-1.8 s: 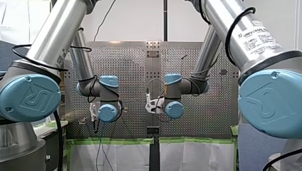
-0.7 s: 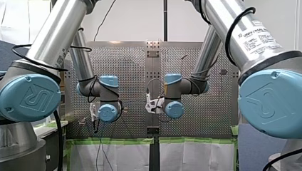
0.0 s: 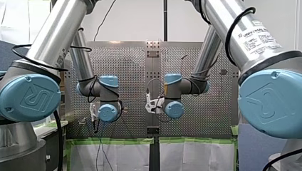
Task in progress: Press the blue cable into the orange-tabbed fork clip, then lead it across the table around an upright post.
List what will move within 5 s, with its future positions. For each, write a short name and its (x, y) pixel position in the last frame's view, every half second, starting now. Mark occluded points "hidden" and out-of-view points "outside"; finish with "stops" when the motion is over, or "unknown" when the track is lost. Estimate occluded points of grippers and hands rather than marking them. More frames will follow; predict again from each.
robot's left gripper: (119, 104) (119, 104) (119, 104) (119, 104) (119, 104) (118, 104) (117, 105) (117, 106) (117, 103) (116, 97) (112, 104)
robot's right gripper: (162, 101) (162, 101) (162, 101) (162, 101) (162, 101) (162, 101) (160, 103) (156, 106) (162, 103) (160, 98) (161, 99)

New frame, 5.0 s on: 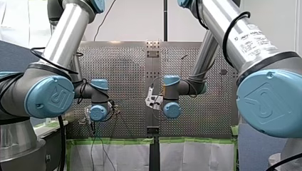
robot's left gripper: (112, 104) (106, 113) (108, 120) (114, 119) (111, 117) (110, 115) (108, 117) (108, 119) (108, 117) (109, 116) (109, 114)
robot's right gripper: (161, 99) (159, 105) (157, 109) (159, 112) (158, 116) (157, 119) (157, 119) (157, 120) (158, 120) (161, 123) (167, 120)

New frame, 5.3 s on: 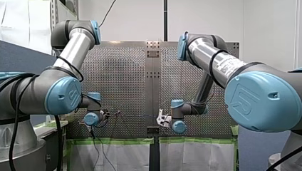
robot's left gripper: (107, 113) (106, 112) (104, 116) (105, 121) (104, 126) (106, 119) (112, 109) (114, 116) (117, 120) (110, 117) (110, 117)
robot's right gripper: (169, 118) (172, 118) (173, 119) stops

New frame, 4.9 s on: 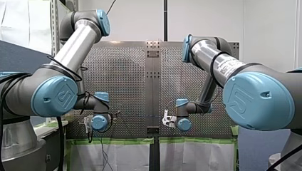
robot's left gripper: (110, 117) (110, 118) (109, 118) (113, 120) (119, 118) (122, 113) (124, 117) (124, 117) (127, 115) stops

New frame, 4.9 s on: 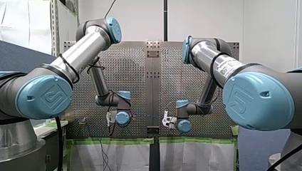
blue cable: (115, 133) (115, 133) (115, 133) (115, 132) (118, 127) (120, 124) (120, 122) (120, 120) (120, 118) (121, 115) (121, 113)
robot's left gripper: (128, 114) (128, 114) (128, 113) (129, 112) (133, 101) (136, 88) (138, 83) (139, 80) (141, 75) (141, 72) (142, 67)
robot's right gripper: (174, 120) (174, 121) (174, 121) (174, 119) (173, 110) (171, 98) (169, 85) (169, 83) (168, 72) (169, 61) (170, 54)

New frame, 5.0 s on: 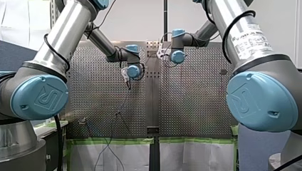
blue cable: (121, 113) (122, 111) (122, 110) (123, 108) (125, 105) (127, 105) (128, 105) (130, 106) (131, 106) stops
robot's left gripper: (142, 67) (145, 60) (147, 54) (149, 49) (153, 44) (158, 48) (163, 48) (166, 56) (167, 58) (167, 62) (166, 68)
robot's right gripper: (170, 54) (174, 48) (178, 46) (184, 46) (190, 44) (196, 46) (202, 49) (206, 53) (206, 65) (207, 71) (207, 76)

